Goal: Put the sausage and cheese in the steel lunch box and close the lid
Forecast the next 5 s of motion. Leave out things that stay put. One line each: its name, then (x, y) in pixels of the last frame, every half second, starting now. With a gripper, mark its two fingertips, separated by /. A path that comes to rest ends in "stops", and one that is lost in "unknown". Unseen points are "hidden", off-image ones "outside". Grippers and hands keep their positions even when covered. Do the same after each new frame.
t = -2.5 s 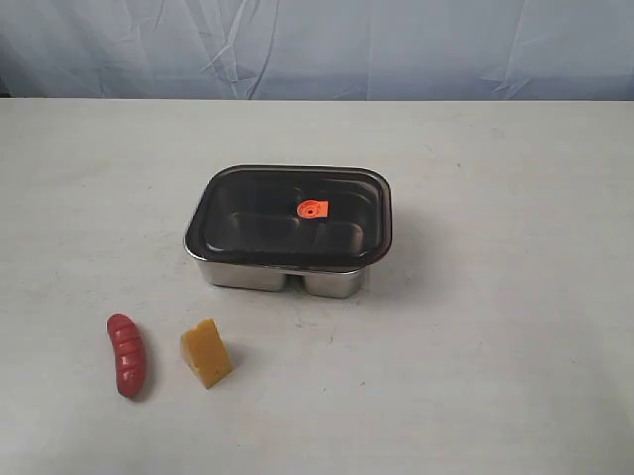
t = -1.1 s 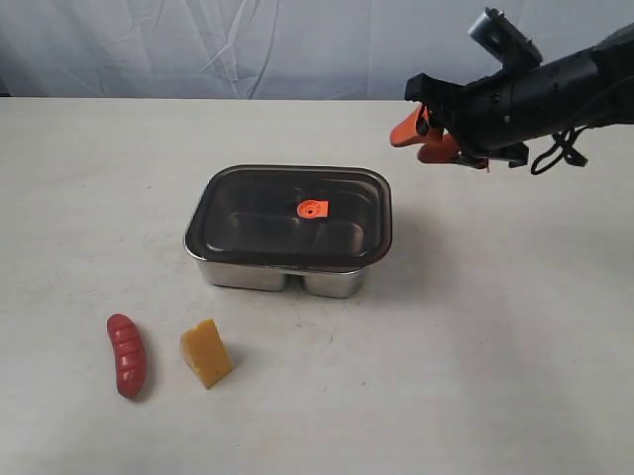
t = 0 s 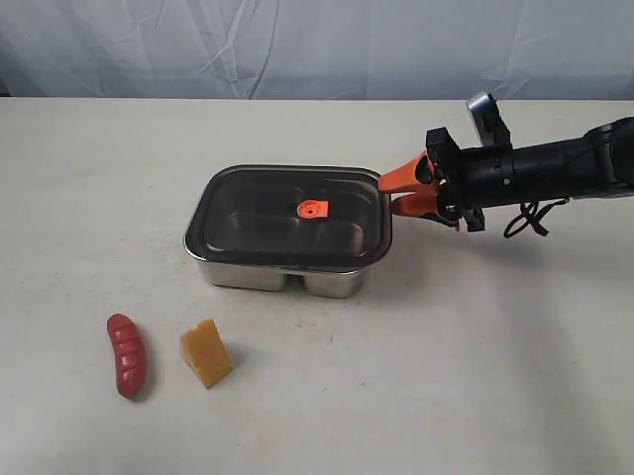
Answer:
transparent lid with orange valve: (290, 216) (290, 216) (288, 215) (287, 203) (312, 147) (387, 156) (483, 248) (482, 299) (472, 309) stops
robot's right gripper: (381, 183)/(396, 206) (375, 172)/(388, 194) (371, 183)/(377, 191) (371, 177)/(376, 184) (370, 101)/(373, 105) outside (487, 239)/(489, 234) (423, 336)/(425, 332) (374, 337)/(399, 307) (378, 247)/(379, 247) (379, 254)/(380, 254)

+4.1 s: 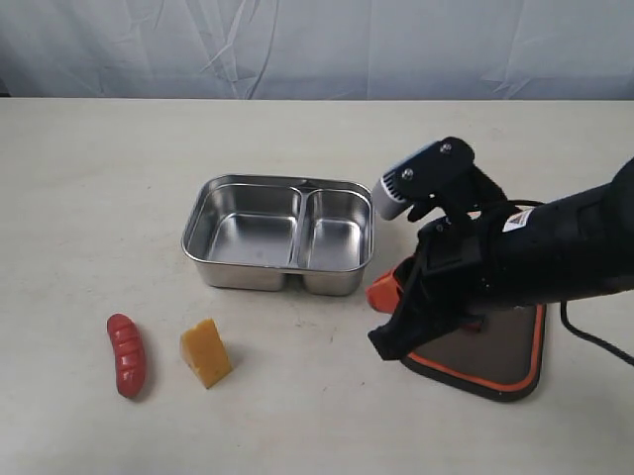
red sausage: (128, 355) (128, 355) (128, 355) (128, 355) (128, 355) (128, 355) (128, 355) (127, 356) (126, 357) (118, 331) (175, 293)
robot's left gripper: outside outside outside outside (73, 277)/(88, 270) (89, 322)/(138, 294) (83, 349)/(135, 321) (101, 352)/(152, 327) (108, 358)/(146, 339) (107, 332)/(138, 319) (159, 172)/(185, 161)
robot's right gripper: (373, 299)/(381, 292) (380, 245)/(380, 245) (379, 257)/(380, 256) (379, 260)/(379, 260) (378, 274)/(378, 273) (377, 286)/(378, 285) (377, 286)/(378, 285) (377, 295)/(378, 294) (378, 295)/(378, 295) (378, 304)/(378, 303) (380, 283)/(380, 283)

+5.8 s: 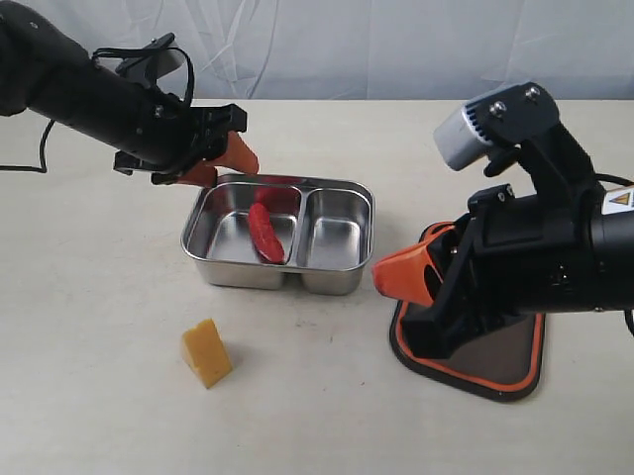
yellow cheese wedge: (206, 353) (206, 353) (206, 353) hidden hidden hidden hidden (336, 226) (336, 234) (335, 238) (334, 240)
robot's left gripper: (211, 173)/(250, 160) (196, 100)/(197, 100) outside outside outside outside outside outside outside outside (15, 159)/(15, 159)
robot's right gripper: (380, 276)/(381, 276) (351, 315)/(370, 296) (242, 351)/(277, 306) (183, 358)/(225, 310) (178, 364)/(219, 321) (173, 369)/(203, 339) (269, 148)/(304, 138) (318, 212)/(348, 202) (320, 199)/(353, 189) (517, 186)/(566, 182) (528, 279)/(577, 279)

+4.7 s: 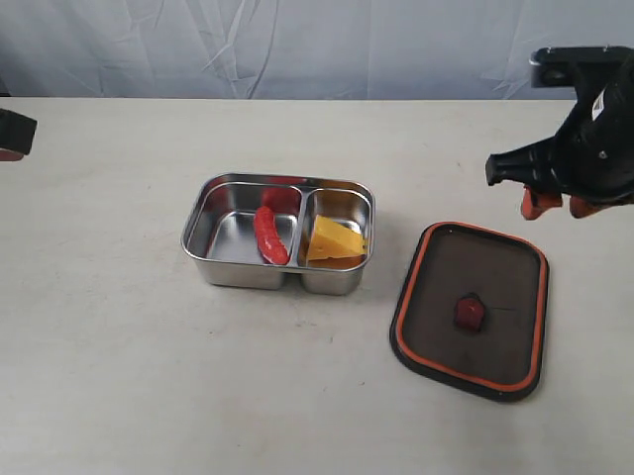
transparent lid with orange valve: (472, 309) (472, 309) (472, 309) (477, 309) (476, 258) (442, 196) (387, 181) (348, 177) (304, 162) (255, 136) (239, 105)
robot's left gripper: (15, 144)/(16, 144) (15, 161)/(15, 161) (15, 161)/(16, 161) (43, 160)/(58, 161) (100, 111)/(144, 103) (195, 102)/(226, 80) (232, 109)/(259, 87) (259, 114)/(285, 96) (276, 123)/(287, 120) (216, 107)/(229, 110) (209, 78)/(219, 92)
robot's right gripper: (529, 212)/(579, 210) (526, 306)/(574, 307) (518, 331)/(562, 332) (538, 333)/(551, 333) (555, 262)/(569, 262) (502, 203)/(514, 204) (454, 193)/(466, 193) (415, 186)/(427, 186) (403, 185)/(415, 184) (440, 167)/(488, 157) (487, 143)/(541, 129)

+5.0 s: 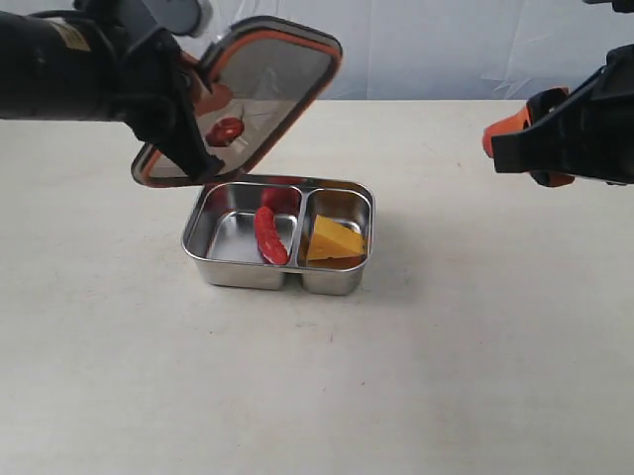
transparent lid with orange valve: (239, 105) (287, 147) (288, 158) (279, 147) (263, 113) (269, 97) (268, 74) (278, 67) (286, 68) (309, 75) (326, 89)
robot's left gripper: (209, 78)/(219, 92) (262, 125)/(265, 141) (259, 132)/(261, 149) (267, 133)/(268, 150) (225, 87)/(227, 106) (246, 75)/(248, 94) (244, 54)/(248, 75) (255, 46)/(258, 67) (285, 57)/(287, 79) (283, 58)/(286, 80) (263, 56)/(277, 122)
robot's right gripper: (487, 143)/(541, 129) (501, 169)/(555, 152) (509, 170)/(564, 155) (455, 151)/(503, 164) (422, 117)/(447, 163) (408, 102)/(422, 158) (406, 76)/(412, 137) (380, 35)/(388, 100) (360, 36)/(371, 98) (367, 48)/(370, 69) (364, 71)/(368, 89)

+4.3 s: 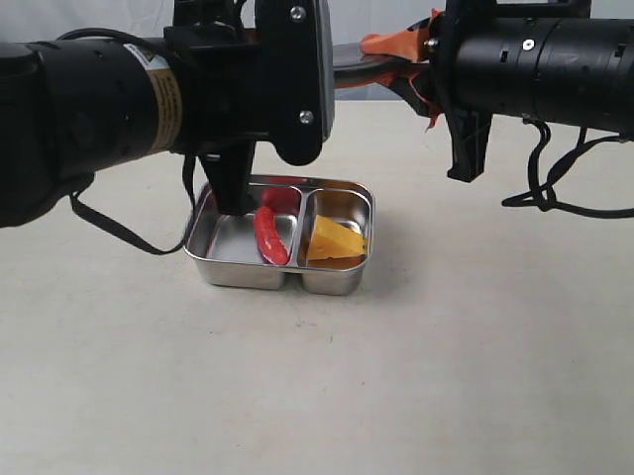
transparent lid with orange valve: (302, 69) (319, 83) (336, 97) (332, 135) (305, 184) (298, 195) (294, 202) (290, 208) (293, 219) (287, 225) (285, 222)
robot's left gripper: (284, 58)/(286, 80) (280, 65)/(284, 89) (188, 64)/(217, 140) outside/(12, 51) outside stops
robot's right gripper: (363, 51)/(366, 72) (369, 50)/(372, 71) (379, 96)/(386, 109) (394, 109)/(398, 121) (364, 140)/(367, 150) (345, 170)/(348, 179) (341, 180)/(351, 202) (340, 187)/(354, 211) (349, 207)/(367, 228) (360, 234)/(381, 251) (349, 224)/(372, 242)

